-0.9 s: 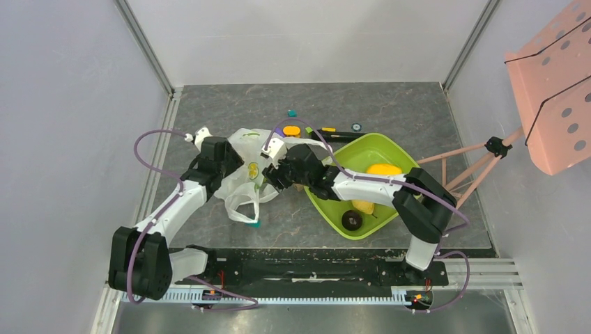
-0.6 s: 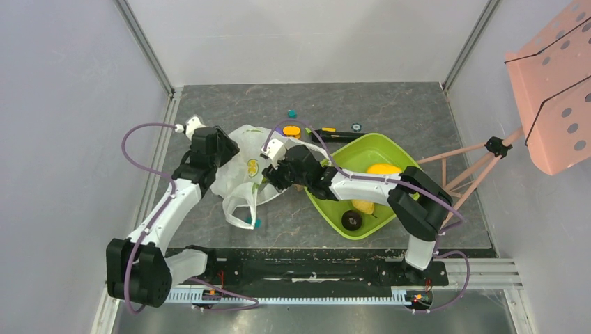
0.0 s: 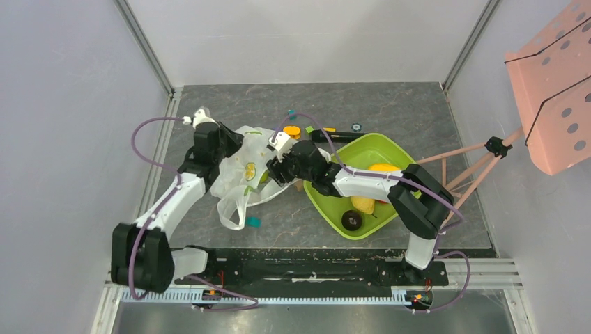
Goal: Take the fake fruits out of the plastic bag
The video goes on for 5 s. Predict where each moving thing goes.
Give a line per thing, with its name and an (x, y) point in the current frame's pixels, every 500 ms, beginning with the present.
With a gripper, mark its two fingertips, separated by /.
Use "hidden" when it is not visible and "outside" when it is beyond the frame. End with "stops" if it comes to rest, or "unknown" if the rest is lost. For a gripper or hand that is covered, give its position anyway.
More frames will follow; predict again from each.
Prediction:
white plastic bag with lemon print: (249, 170) (248, 169) (255, 170) (258, 171) (256, 173) (256, 176) (270, 175) (285, 173) (279, 174) stops
green fake fruit: (265, 176) (260, 173) hidden (268, 179) (272, 174) (286, 163) hidden hidden (351, 136) hidden hidden
robot's left gripper: (240, 137)/(242, 136) (247, 151)/(247, 151) (259, 156)/(259, 156) (261, 159)/(261, 159) (260, 162)/(260, 162) (255, 161)/(255, 161) (248, 156)/(248, 156) (244, 155)/(244, 155) (244, 156)/(244, 156) (244, 158)/(245, 157) (242, 163)/(248, 159)
robot's right gripper: (268, 173)/(278, 161) (267, 178)/(278, 165) (260, 184)/(273, 165) (256, 184)/(269, 166) (268, 182)/(278, 168) (276, 170)/(288, 154) (340, 164)/(360, 158) (346, 175)/(363, 169) (341, 139)/(359, 130) (374, 127)/(397, 128) (367, 156)/(386, 154)

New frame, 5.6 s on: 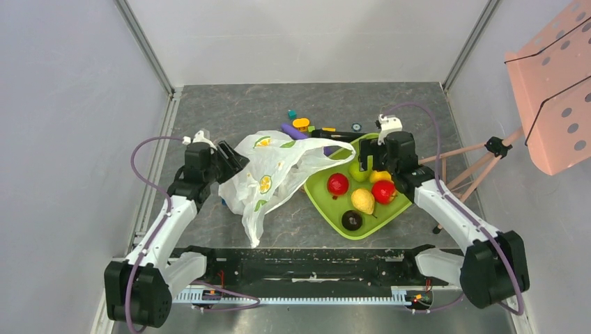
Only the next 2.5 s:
white plastic bag with lemon print: (271, 174) (273, 174) (277, 168) (278, 159) (276, 156) (275, 166)
green fake fruit: (360, 171) (363, 162) stops
robot's left gripper: (235, 168)/(247, 160) (219, 172)/(235, 163) (247, 183)/(247, 183) (237, 112)/(237, 112) (217, 129)/(245, 120) (217, 160)/(244, 155)
robot's right gripper: (360, 157)/(386, 153) (363, 152)/(391, 148) (367, 154)/(395, 149) (376, 149)/(406, 145) (378, 150)/(408, 146) (375, 163)/(404, 159)

